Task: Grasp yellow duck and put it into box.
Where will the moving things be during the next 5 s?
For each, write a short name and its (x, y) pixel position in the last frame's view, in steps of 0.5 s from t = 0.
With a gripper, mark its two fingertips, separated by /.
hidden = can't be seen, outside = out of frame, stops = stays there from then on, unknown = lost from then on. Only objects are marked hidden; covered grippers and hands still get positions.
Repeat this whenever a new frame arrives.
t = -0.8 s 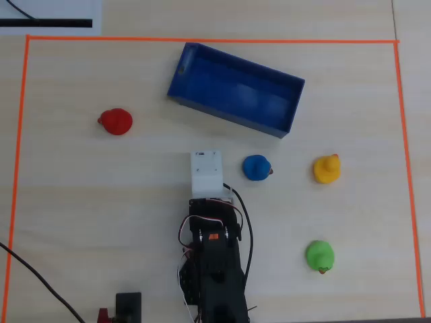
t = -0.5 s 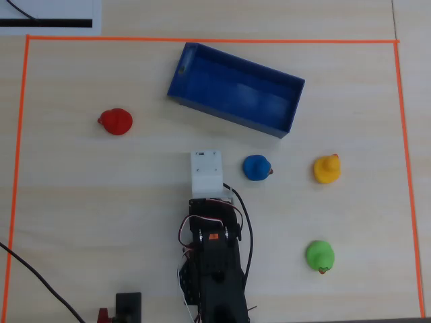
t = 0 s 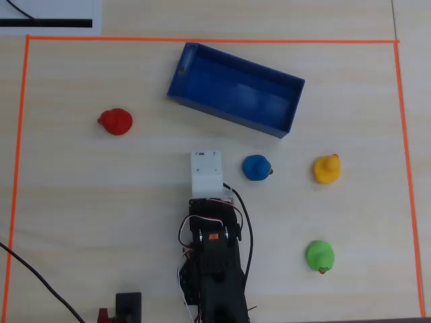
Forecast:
gripper: (209, 200)/(209, 200) (209, 200)/(209, 200) (209, 200)/(209, 200) (209, 200)/(209, 200) (210, 192)/(210, 192) (239, 128)/(231, 124) (334, 140)/(321, 114) (348, 182)/(334, 145) (333, 189)/(320, 154) (336, 183)/(323, 149) (337, 181)/(324, 148)

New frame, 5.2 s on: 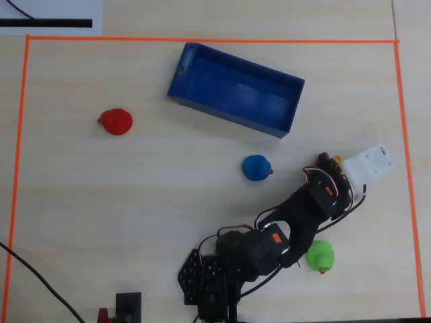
yellow rubber duck: (330, 170) (344, 163) (301, 115) (252, 94) (246, 92) (249, 90) (254, 94) hidden (251, 95) stops
gripper: (338, 179)/(328, 158) (346, 165)/(344, 160) (304, 117)/(302, 112) (242, 88)/(239, 85) (244, 93)/(241, 91) (252, 92)/(236, 81) (262, 86)/(245, 73) (233, 103)/(233, 103) (216, 178)/(216, 178) (214, 197)/(214, 197) (219, 200)/(219, 200)

